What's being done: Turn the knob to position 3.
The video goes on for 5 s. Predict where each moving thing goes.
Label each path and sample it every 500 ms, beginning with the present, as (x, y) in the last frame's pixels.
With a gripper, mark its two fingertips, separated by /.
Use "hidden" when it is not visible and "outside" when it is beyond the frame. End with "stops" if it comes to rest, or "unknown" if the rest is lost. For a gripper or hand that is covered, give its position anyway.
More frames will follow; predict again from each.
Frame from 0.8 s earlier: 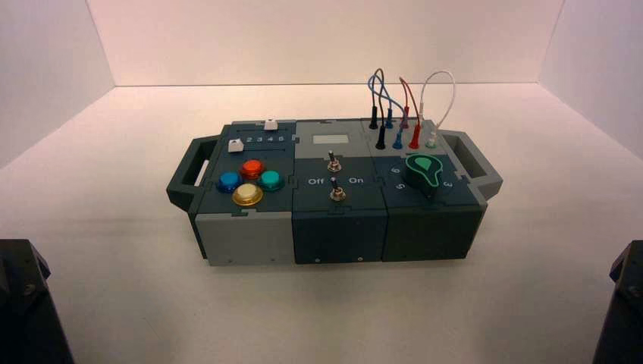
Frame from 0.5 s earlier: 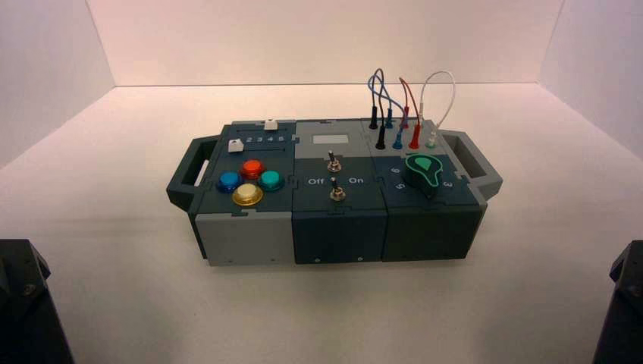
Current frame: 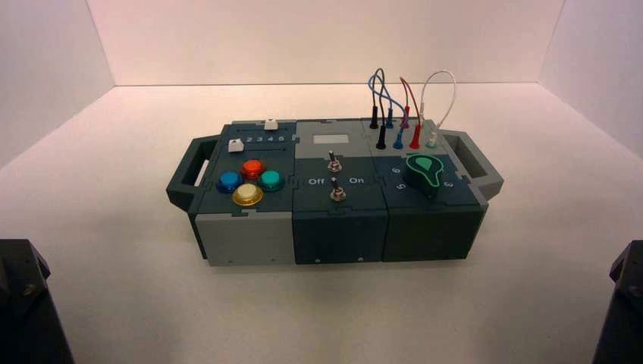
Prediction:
robot's left gripper: outside outside outside outside (241, 3)/(241, 3) (253, 16)/(253, 16) (247, 75)/(248, 75) (255, 109)/(255, 109) (247, 99)/(248, 99) (250, 108)/(250, 108) (269, 120)/(269, 120)
robot's right gripper: outside outside (512, 7)/(512, 7) (475, 87)/(475, 87) (441, 145)/(442, 145) (433, 162)/(433, 162) (426, 153)/(426, 153) (418, 147)/(419, 147) (416, 146)/(417, 146) (415, 156)/(416, 156) (422, 169)/(422, 169)

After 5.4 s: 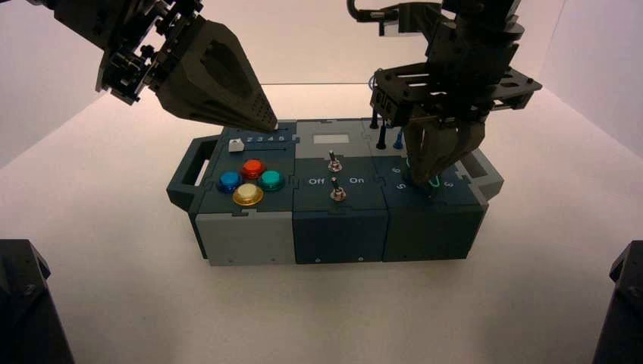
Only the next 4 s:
robot's left gripper: (274, 128)/(274, 128) (277, 125)/(277, 125) (283, 131)/(283, 131) (284, 130)/(284, 130) (286, 132)/(286, 132) (285, 132)/(285, 132) (289, 125)/(289, 125) (290, 122)/(290, 122) (291, 96)/(291, 96)
robot's right gripper: (418, 178)/(418, 178) (425, 188)/(426, 188) (437, 186)/(437, 186) (444, 181)/(444, 180) (445, 179)/(446, 178) (446, 178)/(446, 177) (464, 159)/(465, 159) (466, 136)/(467, 136) (483, 118)/(483, 118)

